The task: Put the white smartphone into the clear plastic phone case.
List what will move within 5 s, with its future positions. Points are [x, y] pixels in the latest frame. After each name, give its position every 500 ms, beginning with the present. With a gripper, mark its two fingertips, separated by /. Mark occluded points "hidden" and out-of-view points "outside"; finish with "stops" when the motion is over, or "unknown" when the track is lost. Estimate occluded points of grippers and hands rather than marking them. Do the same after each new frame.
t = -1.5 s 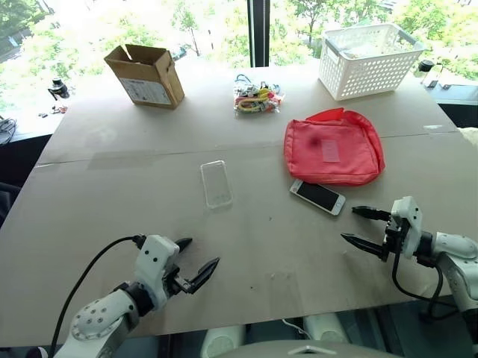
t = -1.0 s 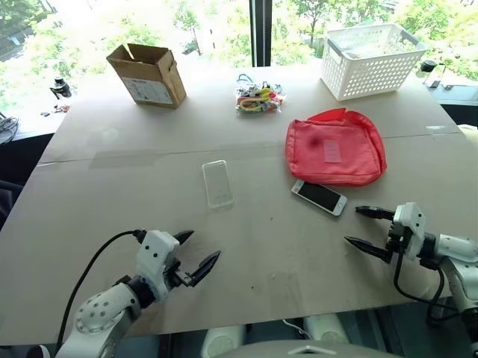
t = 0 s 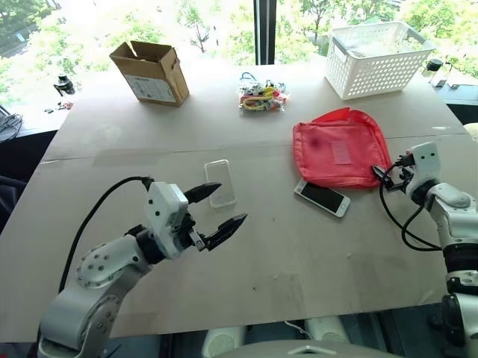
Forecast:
red fabric pouch: [341, 149] [367, 136] [394, 123] [400, 125] [402, 130] stops
clear plastic phone case: [217, 184] [217, 184] [217, 184] [217, 184] [217, 184] [215, 181] [208, 184] [224, 197] [258, 211] [262, 218] [265, 225]
left gripper: [222, 184]/[247, 214] [223, 181]/[248, 212] [224, 179]/[250, 209] [225, 177]/[251, 208] [201, 177]/[215, 206] [209, 185]/[206, 216] [216, 193]/[214, 206] [242, 206]/[243, 209] [277, 213]/[279, 219] [262, 200]/[267, 220] [247, 188]/[256, 221]
right gripper: [376, 166]/[371, 167] [401, 153]/[396, 155] [425, 141]/[422, 143] [437, 130]/[431, 136] [373, 139]/[356, 151] [338, 172]/[324, 194] [329, 181]/[319, 210] [326, 182]/[317, 213] [325, 182]/[316, 212] [329, 183]/[319, 212] [334, 184]/[322, 211]

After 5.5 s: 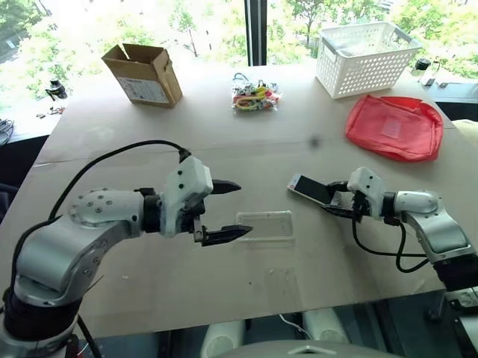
white smartphone: [314, 191] [317, 188] [315, 188] [314, 187] [296, 187] [297, 215] [295, 223] stops
left gripper: [241, 187]/[253, 227] [237, 187]/[250, 225] [234, 186]/[248, 222] [233, 186]/[247, 224] [231, 181]/[246, 217] [255, 194]/[258, 203] [273, 212]/[274, 215] [280, 218]/[280, 221] [281, 225]/[281, 229] [280, 225]/[279, 228] [255, 223]/[255, 226]
right gripper: [326, 186]/[320, 207] [325, 195]/[323, 198] [334, 182]/[323, 207] [329, 183]/[321, 203] [313, 177]/[308, 204] [311, 199]/[313, 229] [308, 207]/[311, 237] [307, 210]/[310, 239] [304, 207]/[308, 237] [307, 193]/[307, 224] [328, 204]/[328, 216]

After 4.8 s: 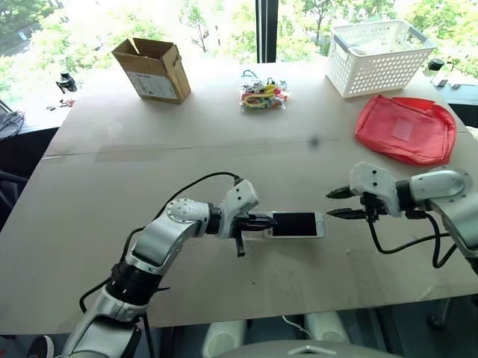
clear plastic phone case: [269, 226] [269, 226] [276, 226] [279, 225] [279, 224] [281, 225] [280, 225] [279, 225] [277, 225] [272, 225] [270, 225]
white smartphone: [294, 225] [294, 225] [286, 223] [280, 222] [280, 221] [282, 222] [281, 222] [280, 222] [278, 222] [271, 222] [270, 222]
left gripper: [276, 221]/[276, 224] [222, 225]/[222, 228] [240, 225]/[240, 228] [250, 225]/[250, 228] [246, 225]/[246, 227] [239, 218]/[239, 221] [242, 215]/[242, 218] [246, 212]/[246, 215] [241, 213]/[241, 216] [247, 216]/[247, 219] [242, 218]/[242, 221]
right gripper: [326, 195]/[326, 213] [331, 217]/[332, 221] [318, 219]/[319, 224] [308, 220]/[309, 224] [311, 219]/[312, 223] [325, 218]/[326, 221] [317, 217]/[318, 221] [310, 217]/[311, 220] [305, 218]/[306, 222] [300, 222]/[301, 225] [298, 223]/[300, 227]

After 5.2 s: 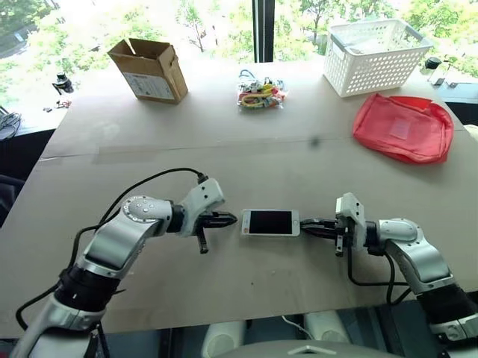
clear plastic phone case: [270, 225] [273, 222] [290, 224] [308, 217] [312, 207] [312, 208] [312, 208] [310, 208] [306, 209] stops
white smartphone: [270, 222] [273, 220] [291, 221] [311, 215] [314, 204] [313, 205] [313, 206] [310, 206] [307, 207] stops
left gripper: [238, 218]/[238, 221] [246, 216]/[245, 219] [250, 220]/[250, 223] [248, 221]/[248, 224] [251, 221]/[251, 224] [260, 220]/[260, 223] [269, 220]/[269, 223] [275, 214]/[275, 217] [277, 212]/[277, 215] [277, 212]/[277, 215] [280, 207]/[280, 210]
right gripper: [299, 223]/[300, 227] [294, 222]/[295, 226] [306, 220]/[307, 225] [325, 211]/[325, 223] [329, 197]/[326, 228] [334, 196]/[332, 212] [342, 192]/[342, 195] [336, 197]/[336, 200] [331, 199]/[331, 202] stops

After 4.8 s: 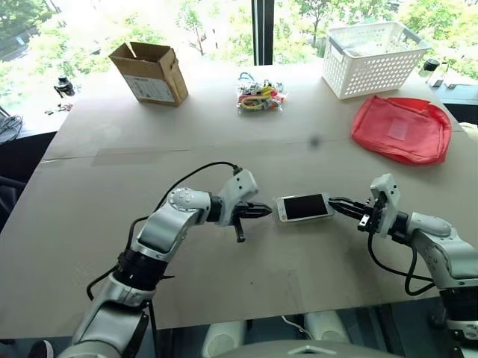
white smartphone: [305, 207] [303, 207] [302, 207] [304, 208] [304, 209] [299, 210] [296, 211] [296, 212] [297, 213] [301, 213] [307, 213]
left gripper: [272, 209]/[272, 212] [292, 205]/[292, 208] [283, 210]/[283, 214] [282, 212]/[282, 215] [280, 214]/[280, 217] [274, 211]/[274, 214] [269, 203]/[269, 206] [271, 205]/[271, 208] [273, 207]/[273, 210] [274, 209]/[274, 213] [238, 203]/[250, 226]
right gripper: [328, 199]/[328, 202] [326, 200]/[327, 203] [327, 201]/[327, 205] [322, 197]/[322, 201] [319, 198]/[320, 202] [316, 204]/[317, 207] [312, 204]/[313, 208] [312, 206]/[313, 210] [311, 209]/[312, 212] [319, 203]/[315, 217] [360, 196]/[353, 222]

